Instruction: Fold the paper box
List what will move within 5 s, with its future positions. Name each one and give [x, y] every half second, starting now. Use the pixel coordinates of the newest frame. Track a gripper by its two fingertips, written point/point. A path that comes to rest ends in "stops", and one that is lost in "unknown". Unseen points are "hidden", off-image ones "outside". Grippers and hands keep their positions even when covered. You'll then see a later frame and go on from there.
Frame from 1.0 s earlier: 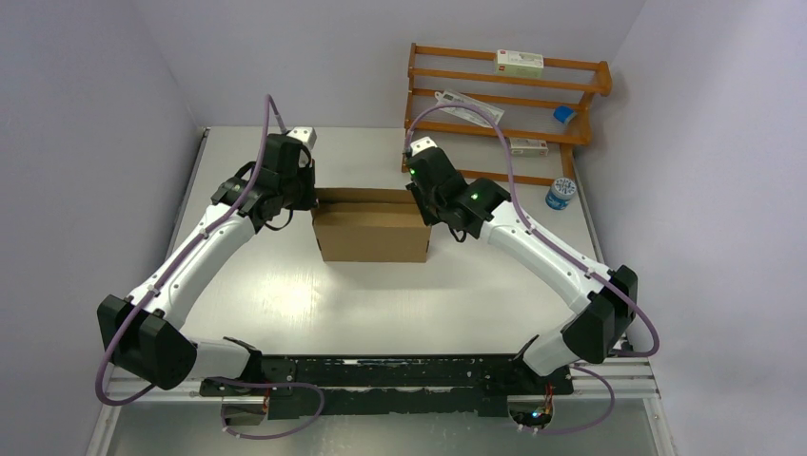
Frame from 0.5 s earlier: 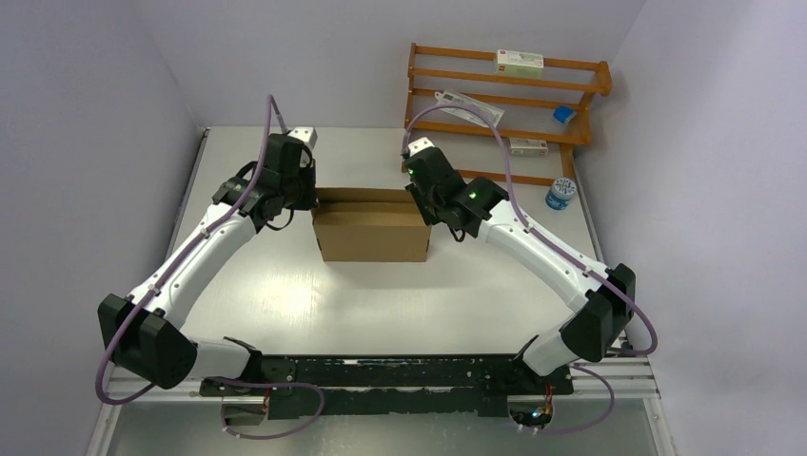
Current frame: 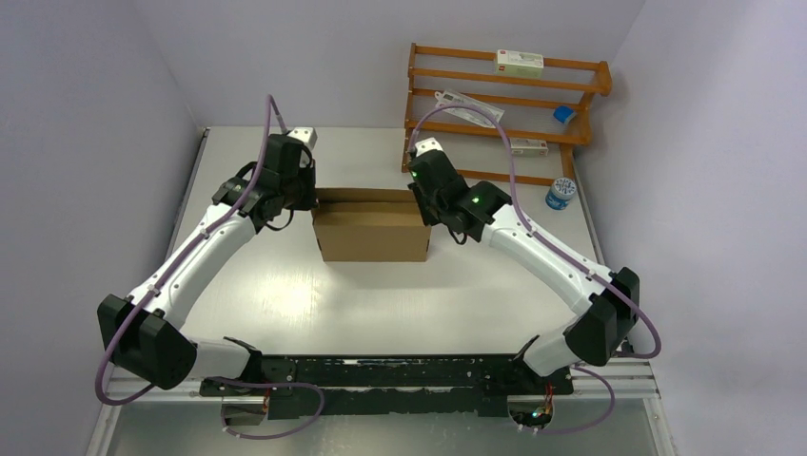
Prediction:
brown cardboard box: [372, 225] [372, 227] [373, 228] [374, 230] [381, 237] [380, 226] [380, 232] [380, 232] [380, 243] stops
robot's left gripper: [317, 198]/[317, 198] [317, 201]/[317, 201] [318, 206]/[318, 206] [320, 215]/[320, 215] [308, 234]/[328, 235] [316, 227]/[332, 228] [311, 212]/[329, 212] [310, 205]/[323, 205] [322, 226]/[327, 225] [312, 228]/[326, 227] [311, 244]/[324, 240]
robot's right gripper: [428, 209]/[428, 209] [428, 211]/[428, 211] [428, 211]/[428, 210] [417, 217]/[432, 213] [420, 201]/[447, 198] [429, 200]/[447, 201] [426, 188]/[446, 189] [432, 188]/[442, 190] [430, 200]/[434, 201] stops

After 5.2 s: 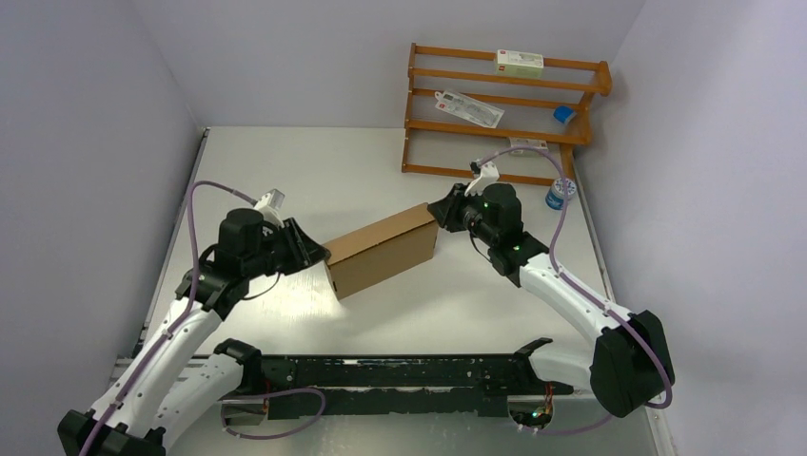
brown cardboard box: [381, 249] [381, 241] [382, 234] [381, 228] [380, 231] [380, 237] [380, 243] stops
robot's left gripper: [321, 254]/[328, 252] [325, 252]/[330, 250] [323, 224]/[327, 222] [321, 216]/[326, 215] [319, 216]/[327, 213] [320, 235]/[328, 233] [318, 282]/[327, 278] [299, 253]/[326, 243] [248, 197]/[285, 190] [218, 211]/[259, 205] [227, 218]/[267, 212]
robot's right gripper: [430, 207]/[435, 207] [434, 208]/[440, 207] [434, 210]/[441, 210] [434, 208]/[439, 208] [431, 209]/[439, 209] [432, 228]/[438, 226] [436, 283]/[444, 281] [441, 235]/[469, 236] [481, 205]/[519, 212] [519, 207]/[560, 216] [522, 210]/[563, 220]

